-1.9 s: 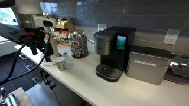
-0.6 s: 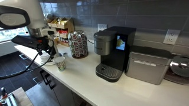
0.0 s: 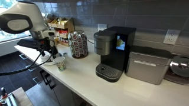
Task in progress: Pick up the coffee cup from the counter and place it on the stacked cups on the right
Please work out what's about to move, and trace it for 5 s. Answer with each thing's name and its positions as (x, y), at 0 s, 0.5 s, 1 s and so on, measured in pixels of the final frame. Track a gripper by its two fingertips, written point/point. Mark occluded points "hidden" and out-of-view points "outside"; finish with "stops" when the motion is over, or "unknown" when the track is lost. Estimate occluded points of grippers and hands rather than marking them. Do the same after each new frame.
patterned paper coffee cup: (60, 64) (60, 64) (60, 64) (61, 64) (63, 64) (68, 66) (69, 68) (70, 69) stops
gripper: (55, 58)/(45, 56) (53, 59)/(43, 58) (57, 60)/(48, 58) (64, 60)/(55, 59) (68, 62)/(59, 61) (70, 62)/(61, 61) (70, 63)/(62, 62) (71, 66)/(63, 64) (73, 61)/(64, 60) (74, 57)/(64, 58) (70, 58)/(60, 61)

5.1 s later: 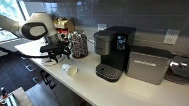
patterned paper coffee cup: (70, 70) (70, 70) (70, 70) (70, 70) (70, 70) (69, 70) (69, 70) (68, 66) (66, 59) (64, 52) (59, 33)
gripper: (69, 59)/(58, 62) (66, 61)/(56, 66) (66, 62)/(56, 68) (67, 63)/(58, 68) (68, 64)/(60, 70) (69, 64)/(61, 70) (69, 66)/(63, 70) (70, 61)/(64, 65) (67, 50)/(60, 54) (66, 47)/(59, 51) (62, 27)/(55, 31)

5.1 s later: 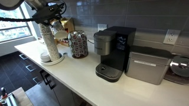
patterned paper coffee cup: (58, 30) (48, 17) (44, 16) (41, 17) (42, 18) (42, 19) (42, 21) (43, 23) stops
gripper: (61, 24)/(54, 28) (50, 7)/(42, 10) outside outside outside outside (38, 2)/(29, 3) (40, 4)/(32, 5) (41, 6)/(33, 7) (43, 7)/(33, 9) (43, 5)/(31, 7)

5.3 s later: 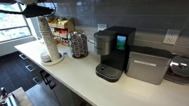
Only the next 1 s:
gripper: (42, 2)/(29, 4) outside outside/(21, 1)

